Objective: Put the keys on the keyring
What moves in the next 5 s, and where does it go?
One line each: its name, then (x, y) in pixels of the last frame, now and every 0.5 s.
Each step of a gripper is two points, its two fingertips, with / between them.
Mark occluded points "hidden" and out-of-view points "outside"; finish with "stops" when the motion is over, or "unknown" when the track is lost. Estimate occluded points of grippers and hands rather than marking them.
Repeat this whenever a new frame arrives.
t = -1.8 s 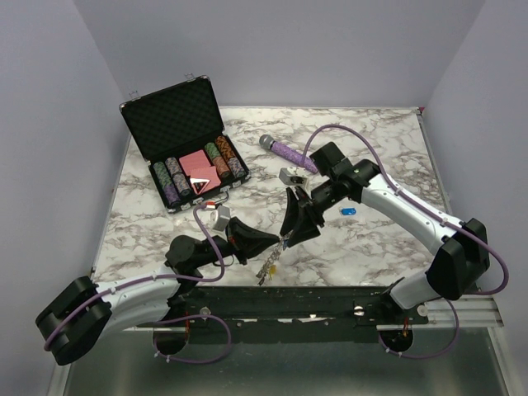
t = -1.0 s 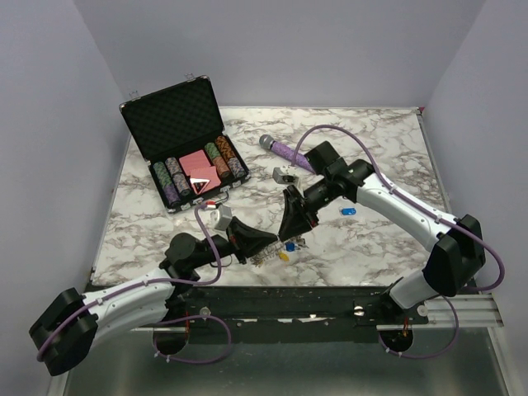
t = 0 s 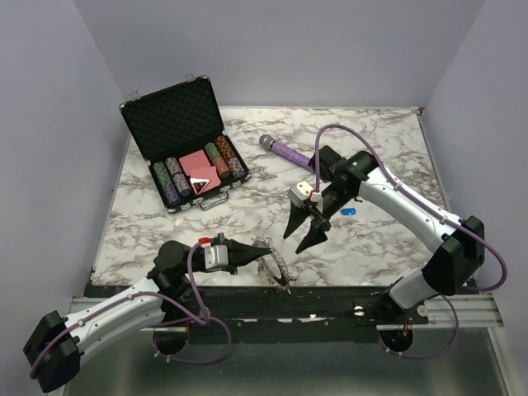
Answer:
large metal keyring: (273, 263) (272, 265) (270, 264) (268, 264) (264, 259) (261, 258) stops
key with blue tag: hidden (274, 251) (275, 251) (278, 251) (276, 248) (271, 246) (266, 247) (261, 247) stops
robot's left gripper: (272, 250)/(272, 250) (271, 254)/(271, 254) (268, 252)/(268, 252) (268, 253)/(268, 253) (267, 243)/(267, 243) (261, 248)/(261, 248) stops
robot's right gripper: (295, 252)/(284, 239) (293, 256)/(280, 243) (293, 257)/(281, 244) (297, 257)/(285, 242) (323, 218)/(321, 203) (337, 205)/(341, 194) (343, 209)/(351, 201) (343, 201)/(349, 197) (340, 205)/(345, 200) (340, 206)/(345, 202) (340, 209)/(343, 206)

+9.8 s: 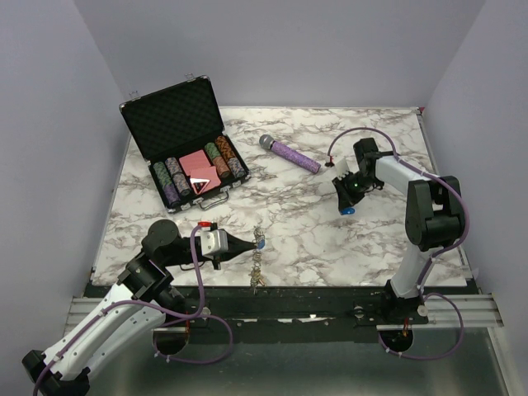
large metal keyring: (257, 258) (257, 258) (257, 258) (257, 255) (257, 244) (259, 237) (264, 237) (267, 236) (265, 242) stops
key with blue tag: (347, 211) (347, 211) (347, 211) (343, 203) (331, 172) (310, 203) (297, 220) (289, 226) (281, 229) (276, 229) (275, 229)
key with blue tag: (261, 244) (261, 244) (261, 244) (262, 241) (262, 227) (264, 222) (269, 223) (276, 222) (275, 228) (273, 232) (272, 232)
robot's left gripper: (256, 246)/(256, 246) (257, 246)/(257, 246) (256, 246)/(256, 246) (256, 244)/(256, 244) (256, 226)/(256, 226) (256, 217)/(256, 217) (262, 221)/(262, 221) (268, 219)/(268, 219) (265, 224)/(265, 224) stops
robot's right gripper: (340, 209)/(341, 209) (340, 209)/(340, 208) (340, 209)/(340, 209) (336, 209)/(336, 209) (331, 166)/(331, 166) (309, 199)/(309, 199) (297, 218)/(297, 218) (289, 225)/(289, 225) (281, 227)/(281, 227) (275, 225)/(275, 225) (273, 226)/(273, 226)

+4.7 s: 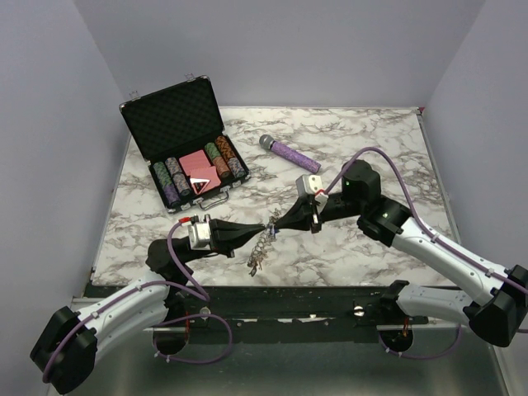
large metal keyring: (264, 243) (265, 243) (264, 245) (265, 247) (265, 249) (266, 251) (267, 253) (269, 253) (272, 252) stops
robot's left gripper: (264, 225)/(264, 225) (264, 226)/(264, 226) (264, 226)/(264, 226) (265, 227)/(265, 227) (267, 232)/(267, 232) (268, 233)/(268, 233) (269, 235)/(269, 235) (270, 238)/(270, 238) (272, 237)/(272, 237) stops

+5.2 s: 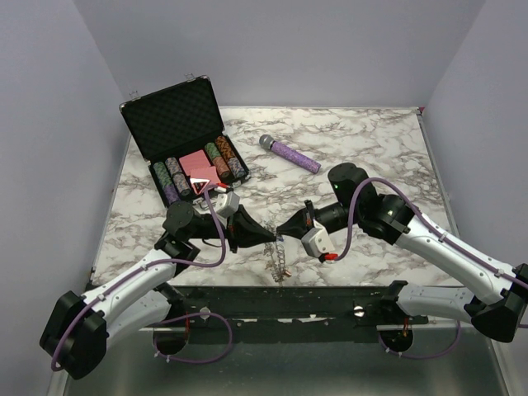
large metal keyring: (276, 252) (277, 257) (277, 261) (278, 251) (279, 240) (281, 226) (286, 204) (282, 211) (279, 217) (276, 222) (273, 224)
robot's left gripper: (276, 238)/(276, 238) (277, 240)/(277, 240) (276, 243)/(276, 243) (277, 242)/(277, 242) (279, 232)/(279, 232) (276, 205)/(276, 205) (288, 174)/(288, 174) (288, 175)/(288, 175) (282, 186)/(282, 186) (279, 192)/(279, 192) (276, 197)/(276, 197)
robot's right gripper: (277, 230)/(277, 230) (276, 231)/(276, 231) (273, 234)/(272, 232) (271, 232)/(271, 232) (270, 223)/(270, 223) (263, 197)/(263, 197) (271, 167)/(271, 167) (271, 166)/(270, 162) (268, 177)/(266, 172) (267, 183)/(264, 175) (266, 188)/(262, 177)

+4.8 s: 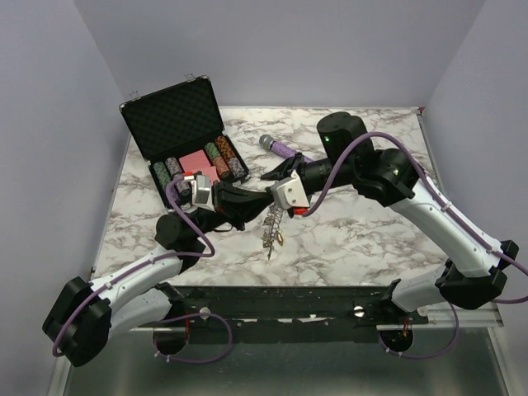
large metal keyring: (272, 224) (274, 222) (275, 222) (276, 229) (277, 236) (276, 243) (271, 247) (269, 253) (272, 259) (271, 256) (268, 252)
key with blue tag: hidden hidden hidden hidden hidden (282, 220) (282, 226) (281, 232) stops
key with blue tag: hidden hidden hidden hidden hidden (284, 224) (283, 229) (283, 235) stops
robot's left gripper: (276, 196)/(276, 196) (275, 200)/(275, 200) (273, 200)/(273, 200) (273, 201)/(273, 201) (274, 210)/(274, 210) (275, 216)/(275, 216) (274, 224)/(274, 224) (273, 228)/(273, 228) (272, 233)/(272, 233) (274, 231)/(274, 231) (273, 229)/(273, 229)
robot's right gripper: (265, 186)/(262, 177) (267, 188)/(263, 177) (267, 187)/(264, 179) (266, 189)/(266, 189) (269, 197)/(269, 197) (271, 204)/(271, 204) (273, 215)/(273, 215) (272, 218)/(272, 218) (270, 224)/(270, 224) (268, 222)/(268, 221) (266, 220)/(266, 219)

